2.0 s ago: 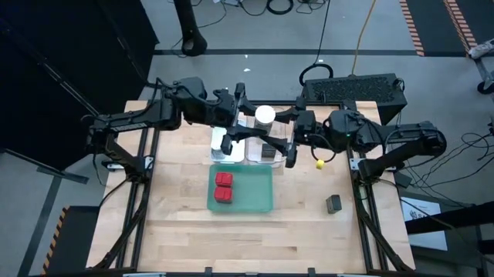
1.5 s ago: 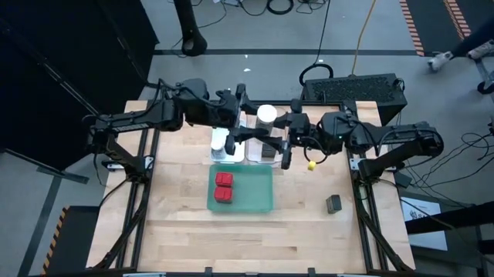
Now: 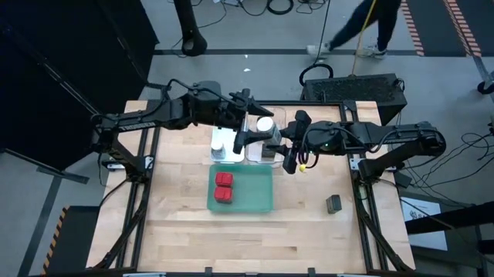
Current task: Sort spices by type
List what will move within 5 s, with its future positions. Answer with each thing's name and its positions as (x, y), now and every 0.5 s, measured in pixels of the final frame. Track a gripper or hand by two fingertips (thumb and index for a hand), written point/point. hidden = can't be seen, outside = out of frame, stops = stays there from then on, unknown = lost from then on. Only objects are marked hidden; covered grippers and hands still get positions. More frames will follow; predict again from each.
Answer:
white-capped spice jar: (269, 132) (268, 130) (258, 122) (239, 123) (233, 124) (233, 133) (236, 135) (237, 133) (238, 131) stops
hand on the left: outside outside outside outside outside (126, 44)/(125, 50) (134, 56)/(132, 62) (136, 58)/(134, 64) (135, 57)/(134, 63) (134, 62)/(133, 68) (132, 77)/(130, 83)
hand on the right: outside outside (283, 3)/(287, 8) (231, 5)/(235, 11) (195, 30)/(199, 36) (199, 30)/(204, 37) (192, 21)/(195, 28) (190, 16)/(193, 22) (192, 12)/(195, 18) (188, 15)/(191, 21) (175, 27)/(179, 34)
robot's left gripper: (273, 115)/(271, 136) (273, 119)/(272, 132) (260, 106)/(263, 117) (242, 112)/(245, 122) (229, 112)/(235, 118) (238, 123)/(240, 132) (242, 128)/(243, 137) (242, 125)/(244, 134) (242, 123)/(244, 131) stops
robot's right gripper: (268, 144)/(271, 135) (268, 144)/(271, 135) (270, 143)/(281, 125) (273, 140)/(285, 124) (274, 136)/(286, 119) (273, 134)/(285, 117) (273, 134)/(285, 117) (273, 134)/(286, 117) (273, 133)/(286, 116) stops

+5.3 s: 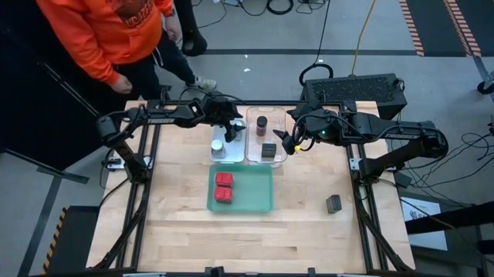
black spice tin: (333, 204) (333, 204) (333, 204) (333, 204) (333, 204) (333, 204) (333, 204) (327, 198) (310, 184) (271, 145) (257, 146)
hand on the left: (130, 85)/(128, 92) (127, 85)/(125, 92) (123, 86)/(121, 92) (122, 86)/(120, 91) (121, 85)/(119, 90) (121, 85)/(119, 91) (123, 86)/(120, 92) (103, 88)/(102, 94) (50, 89)/(52, 99) (63, 54)/(69, 65) (114, 83)/(112, 90)
robot's left gripper: (243, 118)/(246, 128) (233, 128)/(234, 135) (238, 133)/(238, 133) (237, 135)/(237, 135) (231, 130)/(231, 130) (219, 129)/(219, 129) (207, 131)/(207, 131) (206, 129)/(206, 129) (219, 139)/(219, 140) (233, 144)/(233, 152) (241, 142)/(243, 151)
robot's right gripper: (274, 130)/(287, 113) (274, 130)/(286, 113) (272, 128)/(285, 111) (275, 133)/(288, 119) (307, 178)/(326, 175) (327, 199)/(347, 194) (325, 204)/(343, 200) (327, 206)/(337, 204) (313, 187)/(317, 186) (279, 149)/(282, 145) (265, 148)/(265, 143)

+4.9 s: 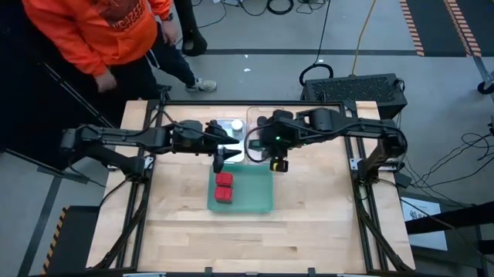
black spice tin: (258, 145) (254, 149) (253, 149) (254, 148) (258, 144) (263, 142) (266, 137) (268, 130) (271, 124) (270, 129) (269, 134)
robot's left gripper: (239, 142)/(242, 152) (247, 143)/(248, 154) (251, 144)/(253, 154) (252, 145)/(253, 153) (254, 141)/(256, 150) (257, 138)/(259, 147) (258, 140)/(259, 148) (255, 144)/(256, 154) (248, 147)/(248, 155) (217, 133)/(218, 142) (214, 136)/(216, 145)
robot's right gripper: (266, 148)/(267, 142) (263, 151)/(263, 145) (262, 151)/(262, 145) (261, 152)/(261, 144) (269, 147)/(271, 132) (272, 147)/(274, 131) (268, 142)/(269, 135) (279, 131)/(280, 125) (274, 124)/(275, 119) (271, 123)/(271, 118) (269, 131)/(269, 126)

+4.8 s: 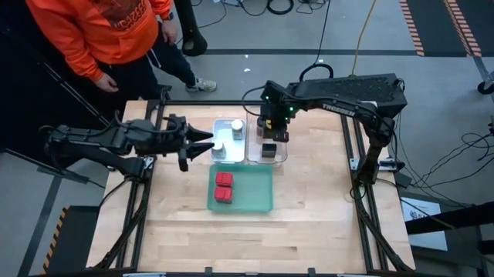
hand on the left: (115, 83)/(117, 90) (115, 83)/(117, 90) (116, 84)/(118, 91) (120, 84)/(121, 90) (128, 78)/(129, 85) (136, 72)/(137, 79) (146, 61)/(146, 68) (157, 46)/(156, 53) (183, 36)/(182, 42) (212, 26)/(211, 33) (242, 17)/(240, 23)
hand on the right: (165, 37)/(170, 44) (165, 37)/(170, 44) (165, 38)/(170, 45) (168, 37)/(172, 44) (175, 32)/(179, 39) (182, 27)/(186, 34) (190, 19)/(194, 26) (198, 9)/(202, 15) outside outside outside
robot's right gripper: (271, 129)/(271, 124) (269, 133)/(269, 129) (270, 134)/(270, 129) (269, 132)/(269, 128) (269, 134)/(269, 129) (269, 134)/(269, 128) (268, 135)/(269, 127) (272, 133)/(274, 126) (271, 127)/(271, 127) (267, 132)/(267, 132) (267, 136)/(267, 136)

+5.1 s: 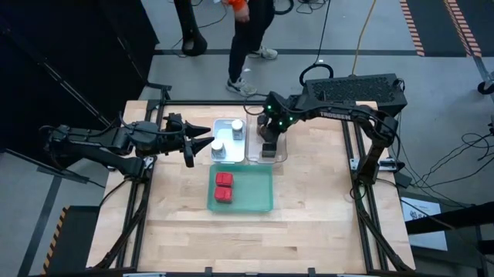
hand on the left: (248, 15)/(246, 22) (239, 2)/(237, 7) (250, 6)/(248, 12) (240, 22)/(239, 28) (241, 20)/(239, 27) (241, 19)/(240, 26) (235, 23)/(234, 30) (224, 29)/(223, 36) stops
robot's left gripper: (211, 129)/(215, 138) (211, 128)/(215, 136) (211, 127)/(214, 136) (210, 127)/(214, 135) (210, 127)/(214, 135) (210, 127)/(214, 135) (211, 127)/(214, 136) (199, 128)/(199, 139) (154, 119)/(151, 130) (153, 121)/(152, 131) (180, 135)/(179, 143)
robot's right gripper: (269, 135)/(269, 135) (270, 132)/(270, 132) (268, 133)/(268, 133) (268, 134)/(268, 134) (268, 135)/(268, 135) (269, 133)/(269, 133) (265, 129)/(266, 129) (278, 130)/(278, 130) (294, 126)/(294, 126) (310, 130)/(310, 129) (318, 133)/(318, 133)

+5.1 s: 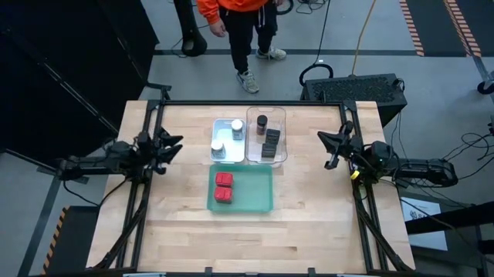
hand on the left: (225, 30)/(223, 37) (222, 30)/(221, 37) (222, 30)/(220, 37) (222, 31)/(220, 38) (220, 31)/(219, 38) (218, 31)/(217, 38) (216, 33)/(214, 40) (214, 43)/(212, 50) (213, 57)/(210, 64) (215, 77)/(213, 84) (214, 74)/(212, 80)
hand on the right: (274, 2)/(276, 6) (273, 3)/(276, 8) (273, 4)/(276, 10) (273, 5)/(276, 10) (273, 5)/(276, 11) (274, 8)/(276, 13) (277, 20)/(279, 26) (280, 40)/(282, 47) (281, 56)/(284, 63) (278, 60)/(280, 67) (281, 60)/(284, 66)

